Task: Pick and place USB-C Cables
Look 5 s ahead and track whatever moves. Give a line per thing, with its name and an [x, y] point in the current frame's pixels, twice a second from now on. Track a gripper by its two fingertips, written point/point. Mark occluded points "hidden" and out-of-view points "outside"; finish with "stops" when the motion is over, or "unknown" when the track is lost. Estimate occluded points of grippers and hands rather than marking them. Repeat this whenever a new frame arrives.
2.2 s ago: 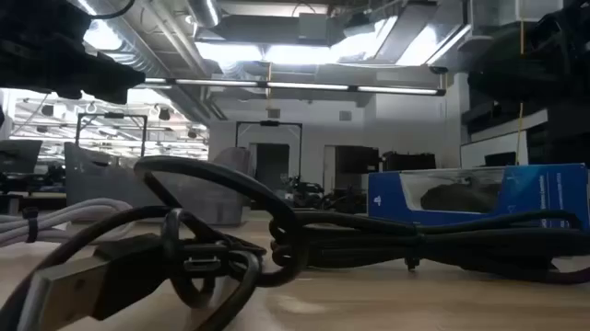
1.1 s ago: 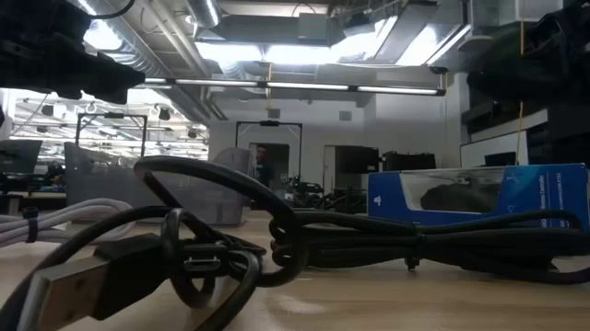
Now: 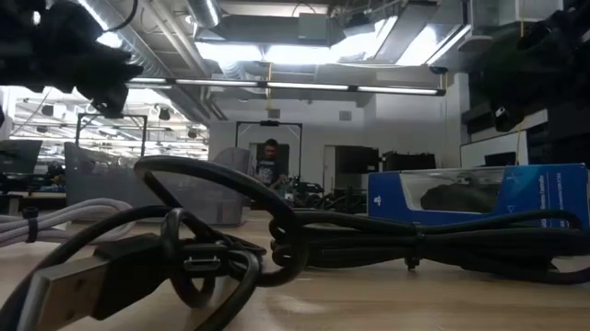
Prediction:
long black bundled cable: [431, 244] [431, 244] [431, 244] [431, 244] [436, 245] [426, 234] [317, 133] [233, 65] [204, 68] [199, 122] [180, 190]
robot's left gripper: [142, 69]/[133, 59] [152, 37]/[146, 24] [154, 49]/[149, 38] [154, 56]/[149, 44] [155, 56]/[149, 44] [155, 57]/[149, 45] [155, 57]/[150, 45] [153, 46]/[147, 36] [139, 54]/[130, 46] [144, 54]/[135, 46] [145, 54]/[136, 46]
robot's right gripper: [483, 67]/[469, 84] outside [367, 72]/[371, 83] [372, 31]/[353, 58] [454, 177]/[418, 194] [500, 273]/[460, 277] [380, 232]/[377, 232] [226, 54]/[230, 56] [215, 74]/[218, 77] [209, 133]/[213, 135] [189, 124]/[205, 136]

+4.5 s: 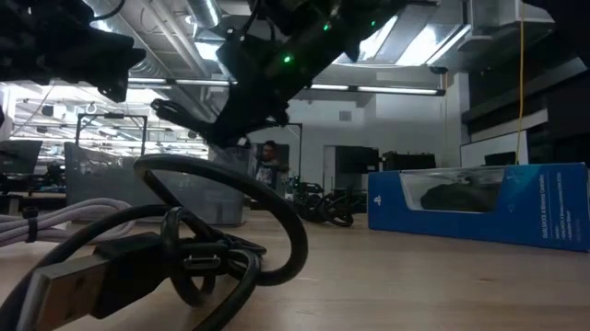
long black bundled cable: [199, 125] [179, 195] [175, 209] stops
light gray bundled cable: [52, 223] [52, 223] [52, 223] [52, 223] [52, 223] [52, 223] [52, 223] [50, 222] [82, 152] [142, 131] [166, 197]
robot's left gripper: [144, 54]/[135, 45] [145, 54]/[136, 46] [145, 55]/[136, 46] [145, 55]/[136, 46] [144, 64]/[136, 53] [144, 64]/[136, 54] [144, 66]/[136, 55] [144, 73]/[135, 63] stops
robot's right gripper: [207, 135]/[211, 137] [189, 122]/[205, 136] outside [220, 10]/[198, 64] outside outside outside/[37, 166] [80, 240]/[105, 229] [76, 160]/[80, 160] [192, 115]/[194, 114] [194, 136]/[208, 136]

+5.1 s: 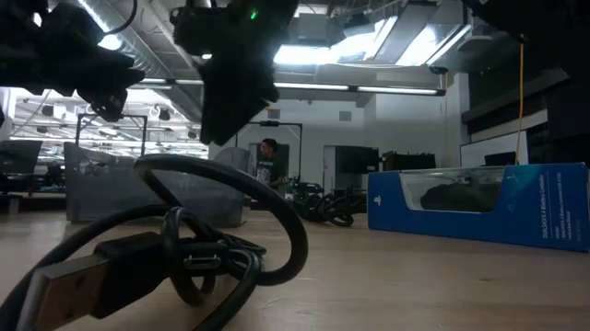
knotted black USB cable: [157, 250] [157, 250] [157, 250] [143, 270] [202, 279] [257, 254] [274, 217] [224, 133] [188, 122] [178, 171] [168, 197]
robot's left gripper: [143, 76]/[135, 66] [145, 77]/[137, 67] [145, 77]/[137, 67] [148, 80]/[142, 70] [153, 83]/[148, 74] stops
robot's right gripper: [199, 137]/[213, 142] [258, 107]/[254, 114] [189, 69]/[232, 97] [184, 168]/[256, 192] [147, 284]/[226, 295] [252, 303]/[277, 285] [263, 268]/[266, 264] [223, 94]/[226, 94] [147, 108]/[150, 109] [169, 130]/[182, 136] [297, 90]/[306, 100]

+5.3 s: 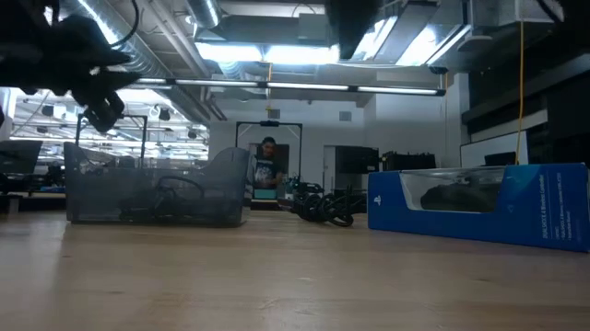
robot's left gripper: [141, 77]/[134, 65] [149, 0]/outside outside outside outside outside [2, 234]/outside outside [114, 24]/[111, 23] [121, 19]/[116, 17] [137, 65]/[132, 63]
robot's right gripper: [343, 40]/[344, 61] outside outside/[390, 6] [451, 69]/[440, 64] [469, 61]/[454, 58] [483, 56]/[463, 53] [484, 56]/[464, 54] [503, 59]/[480, 58] [415, 32]/[411, 26] [351, 63]/[364, 57] [343, 121]/[355, 118]

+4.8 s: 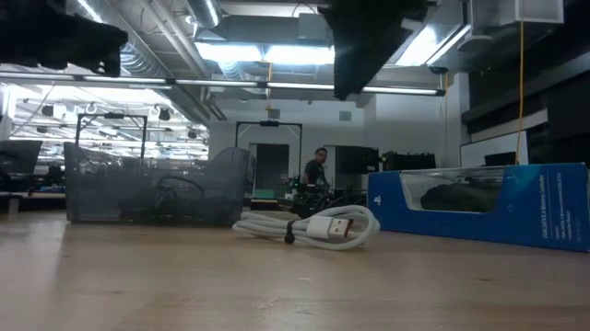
white bundled USB cable: [307, 228] [307, 228] [307, 228] [308, 226] [279, 178] [219, 91] [201, 146] [187, 189] stops
robot's left gripper: [127, 38]/[122, 36] [137, 75]/[132, 73] [134, 93]/[129, 91] [135, 91]/[130, 89] [143, 95]/[139, 93] stops
robot's right gripper: [338, 101]/[353, 96] [313, 129]/[326, 129] [292, 210]/[305, 211] [281, 245]/[296, 245] [282, 241]/[285, 240] [183, 63]/[186, 64] [177, 132]/[186, 134] [244, 109]/[257, 114] [326, 140]/[335, 135] [354, 128]/[363, 122] [343, 135]/[356, 137]

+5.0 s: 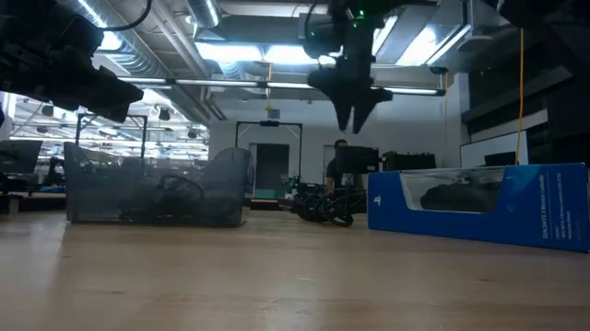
thick black coiled cable: [324, 208] [324, 208] [324, 208] [324, 208] [319, 157] [260, 152] [201, 146] [163, 175] [157, 182] stops
robot's right gripper: [340, 134]/[353, 137] [332, 154]/[339, 155] [312, 203]/[323, 204] [312, 233]/[326, 232] [307, 173]/[311, 172] [216, 104]/[220, 106] [186, 121]/[196, 128] [181, 114]/[198, 128] [188, 44]/[203, 64] [258, 91]/[267, 105] [358, 61]/[355, 83]

